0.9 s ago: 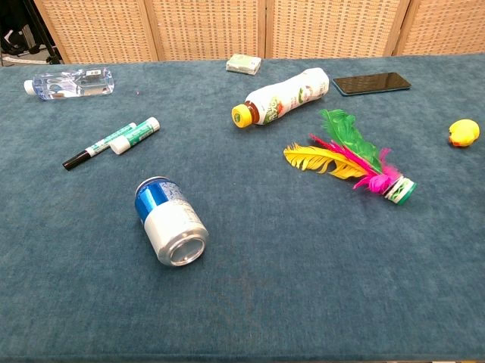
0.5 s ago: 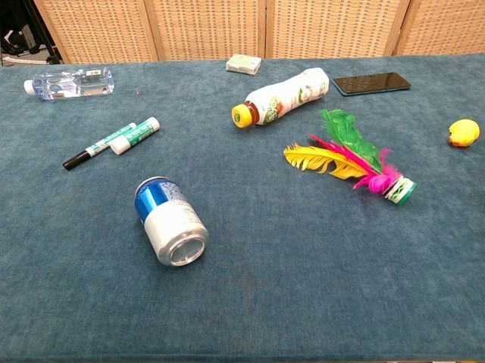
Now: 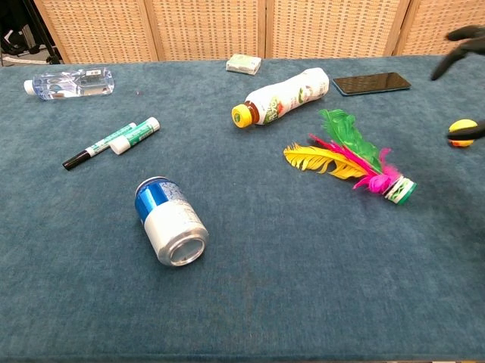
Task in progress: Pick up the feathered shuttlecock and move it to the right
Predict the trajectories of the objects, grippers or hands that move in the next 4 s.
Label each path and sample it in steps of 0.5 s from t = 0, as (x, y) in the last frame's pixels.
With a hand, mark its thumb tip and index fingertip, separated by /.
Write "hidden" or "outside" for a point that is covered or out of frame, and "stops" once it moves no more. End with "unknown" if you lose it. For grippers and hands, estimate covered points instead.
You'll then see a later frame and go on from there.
colorful feathered shuttlecock: (354, 159) (354, 159) (354, 159) (354, 159) (354, 155) (330, 107) (358, 115) (374, 119) (404, 125)
black and white five-fingered robot hand: (449, 136)/(433, 79) (340, 128)/(339, 104) (330, 122)/(331, 108) (332, 126)/(337, 110) (336, 121)/(345, 106) (333, 71)/(343, 50) (365, 81)/(378, 57) (387, 86)/(403, 61) (399, 115)/(396, 40)

